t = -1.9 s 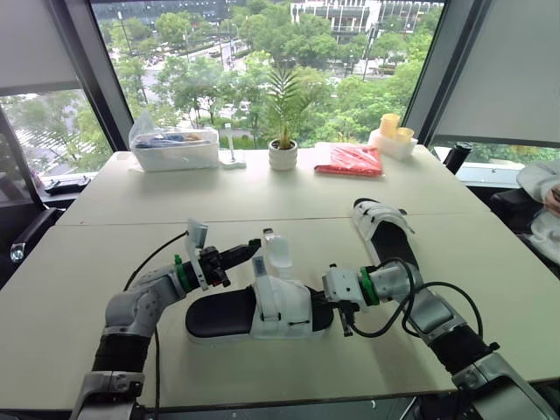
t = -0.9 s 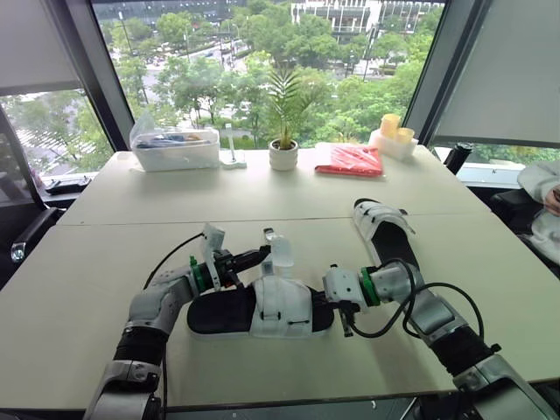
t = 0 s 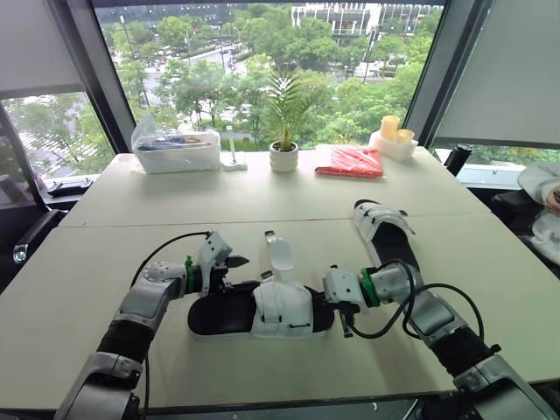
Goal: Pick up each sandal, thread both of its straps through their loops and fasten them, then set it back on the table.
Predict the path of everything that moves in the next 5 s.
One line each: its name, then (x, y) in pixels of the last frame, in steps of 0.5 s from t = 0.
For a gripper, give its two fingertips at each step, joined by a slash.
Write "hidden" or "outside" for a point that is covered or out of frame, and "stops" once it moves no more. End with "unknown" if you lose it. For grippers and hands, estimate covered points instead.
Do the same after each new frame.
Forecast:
left gripper: (249, 261)/(261, 283) (247, 249)/(262, 267) (256, 255)/(270, 275) (253, 253)/(266, 274) (274, 242)/(282, 256) (295, 231)/(297, 237) (301, 244)/(301, 248) (299, 273)/(298, 279) (297, 302)/(295, 310) (299, 308)/(284, 335) (281, 299)/(264, 348)

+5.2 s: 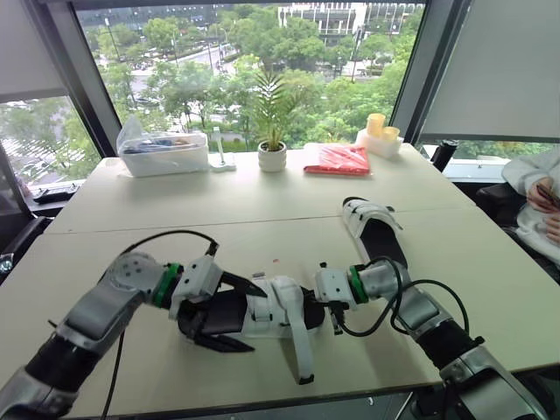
left gripper: (268, 296)/(255, 350) (286, 351)/(297, 383) (300, 351)/(306, 368) (314, 351)/(314, 354) (299, 298)/(299, 301) (294, 282)/(294, 284) (288, 287)/(288, 290) (288, 292)/(288, 294) (286, 293)/(286, 295) stops

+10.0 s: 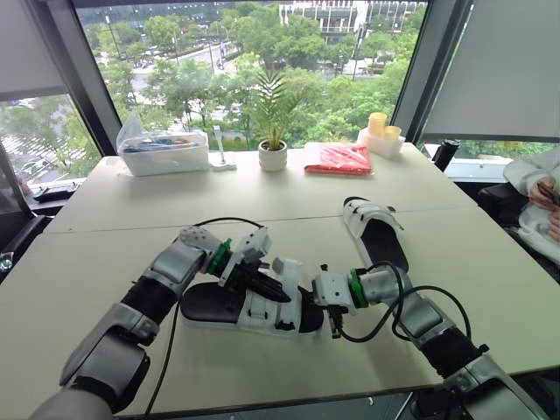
left gripper: (291, 299)/(290, 302) (283, 305)/(278, 328) (276, 311)/(270, 351) (275, 321)/(277, 363) (273, 331)/(284, 375) (277, 331)/(293, 372) (283, 338)/(292, 362) (279, 367)/(278, 371) (271, 374)/(271, 378) (284, 313)/(284, 316) (295, 278)/(295, 280)

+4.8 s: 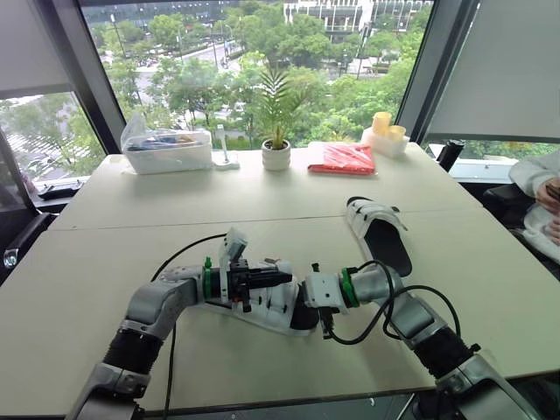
left gripper: (292, 276)/(292, 279) (300, 279)/(300, 282) (283, 248)/(300, 267) (287, 229)/(300, 250) (297, 255)/(296, 263) (303, 251)/(302, 256) (300, 249)/(302, 255) (289, 258)/(293, 265) (271, 254)/(276, 263) (246, 240)/(251, 256) (260, 286)/(256, 292)
right gripper: (287, 299)/(287, 303) (291, 299)/(291, 303) (290, 301)/(290, 304) (288, 302)/(288, 305) (287, 304)/(287, 307) (290, 303)/(290, 306) (291, 303)/(291, 306) (291, 304)/(291, 307) (298, 303)/(298, 306) (315, 297)/(315, 300) (334, 289)/(334, 292)

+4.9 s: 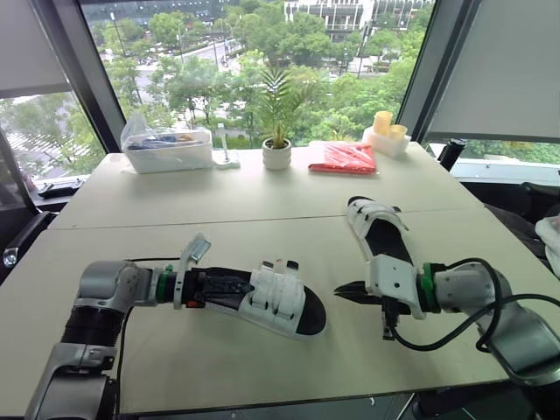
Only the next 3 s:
white and black sandal: (261, 299) (277, 297) (278, 269) (270, 239) (231, 213) (231, 224) (227, 227)
left gripper: (255, 287)/(250, 293) (283, 280)/(277, 285) (294, 256)/(289, 262) (292, 226)/(288, 232) (245, 186)/(244, 194) (243, 187)/(242, 207) (226, 213)/(256, 221)
right gripper: (333, 290)/(333, 293) (338, 286)/(338, 290) (336, 287)/(336, 291) (332, 287)/(332, 291) (318, 284)/(318, 288) (316, 283)/(316, 286) (313, 279)/(313, 283)

